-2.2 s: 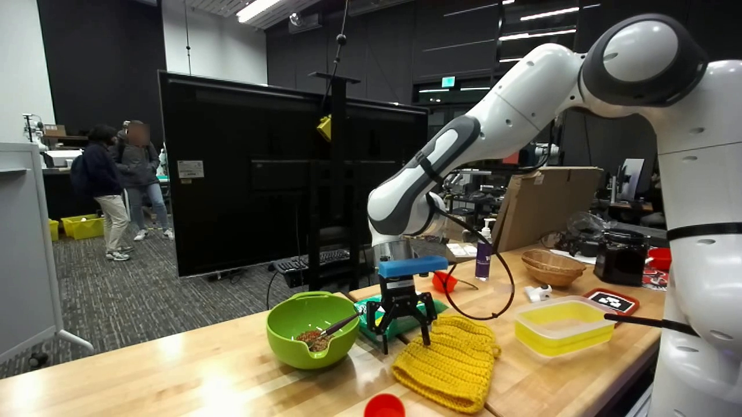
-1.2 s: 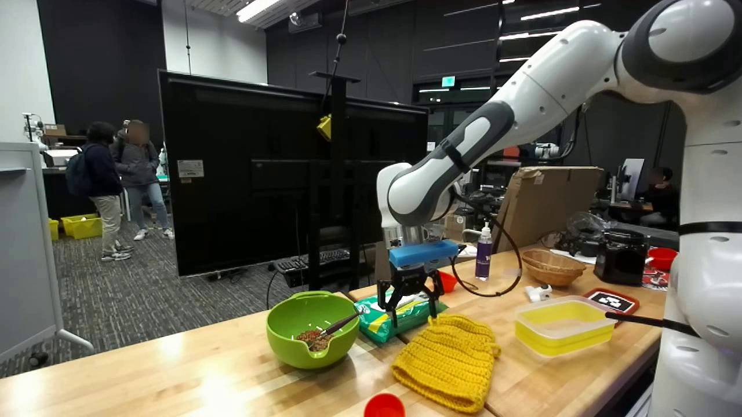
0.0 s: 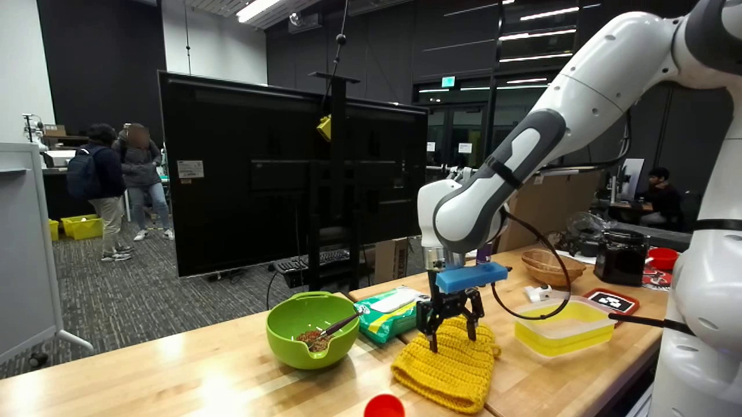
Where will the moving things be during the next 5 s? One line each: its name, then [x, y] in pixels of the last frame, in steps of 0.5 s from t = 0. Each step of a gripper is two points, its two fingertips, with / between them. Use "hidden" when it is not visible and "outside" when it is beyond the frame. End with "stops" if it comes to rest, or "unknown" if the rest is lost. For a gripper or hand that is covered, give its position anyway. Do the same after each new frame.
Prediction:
yellow knitted hat: [449, 361] [442, 368] [434, 374] [431, 378] [432, 380] [443, 380] [454, 378] stops
clear and yellow plastic container: [563, 326] [563, 327] [556, 332] [551, 339] [550, 343] [551, 345] [559, 346] stops
gripper: [470, 338]/[436, 349] [466, 356]/[429, 360] [461, 369]/[419, 367] [460, 380]/[415, 375] [462, 382]/[417, 374] [477, 379]/[431, 374] [495, 372]/[449, 372] [481, 352]/[437, 351] [489, 334]/[444, 333] [501, 331]/[456, 331] [503, 327]/[460, 329]

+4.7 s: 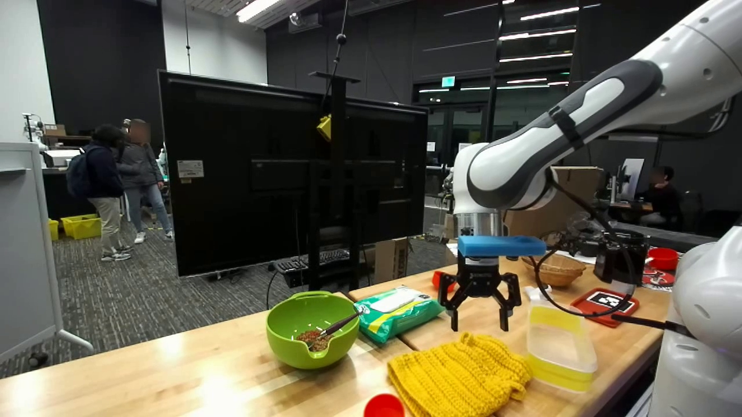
yellow knitted hat: [457, 375] [457, 375] [457, 375] [459, 376] [465, 377] [470, 377] [475, 377] [472, 369] [462, 366] [447, 369] [439, 378]
clear and yellow plastic container: [561, 346] [561, 346] [561, 346] [572, 347] [575, 348] stops
gripper: [501, 329]/[457, 330] [504, 328]/[463, 329] [513, 334]/[474, 336] [518, 347]/[481, 348] [516, 351]/[489, 352] [505, 351]/[502, 351] [514, 344]/[511, 345] [514, 321]/[511, 322] [478, 309]/[475, 310] [440, 313]/[438, 314] [410, 341]/[408, 342]

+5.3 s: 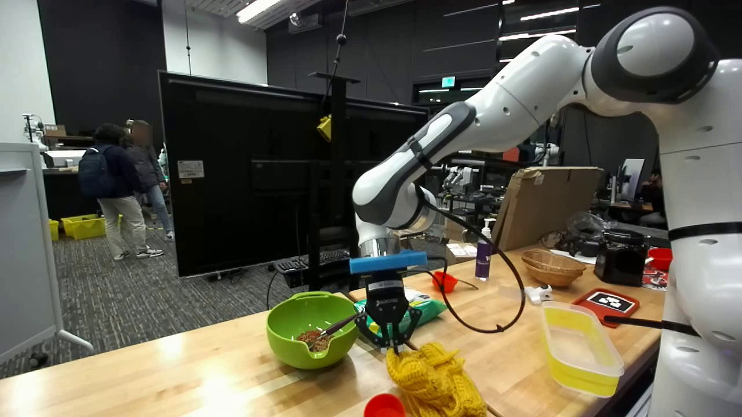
gripper: [397, 369]/[394, 369] [392, 401]/[373, 401] [421, 409]/[375, 413] outside [436, 412]/outside [431, 380]/[377, 395] [469, 394]/[411, 408] [512, 416]/outside outside outside [507, 415]/outside

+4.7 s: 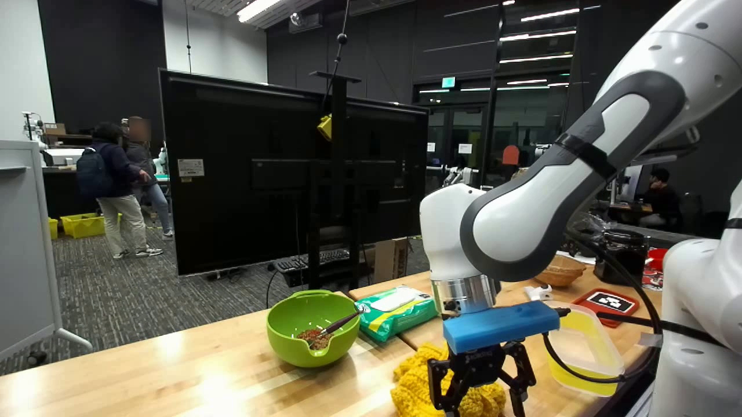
yellow knitted hat: [448, 390] [443, 388] [440, 388] [438, 388] [450, 400] [463, 413] [461, 406] [432, 379] [418, 372] [415, 390] [410, 407]
gripper: outside [496, 412]/outside outside outside outside outside [490, 415]/[481, 414] [453, 351]/[445, 345] [440, 342]/[434, 335] [441, 371]/[435, 363] [421, 399]/[414, 393]

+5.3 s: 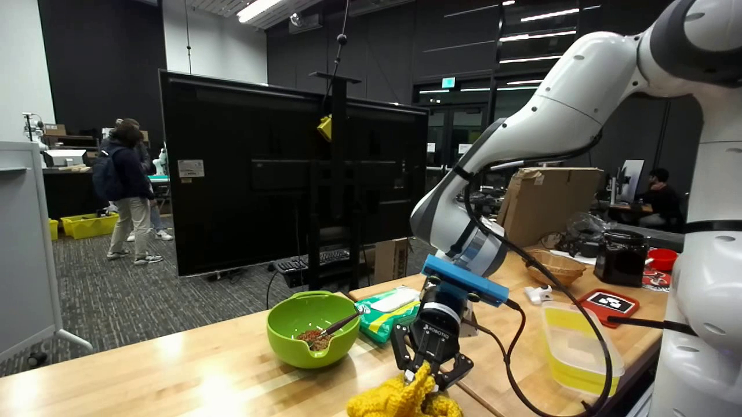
yellow knitted hat: [406, 414] [405, 413] [395, 411] [394, 409] [391, 405] [386, 401] [379, 392] [373, 384] [371, 379] stops
gripper: [419, 409]/[411, 405] outside/[412, 416] outside outside outside outside [406, 409]/[373, 415] [414, 388]/[363, 397] [409, 375]/[360, 383] [403, 346]/[355, 351] [401, 320]/[355, 321]

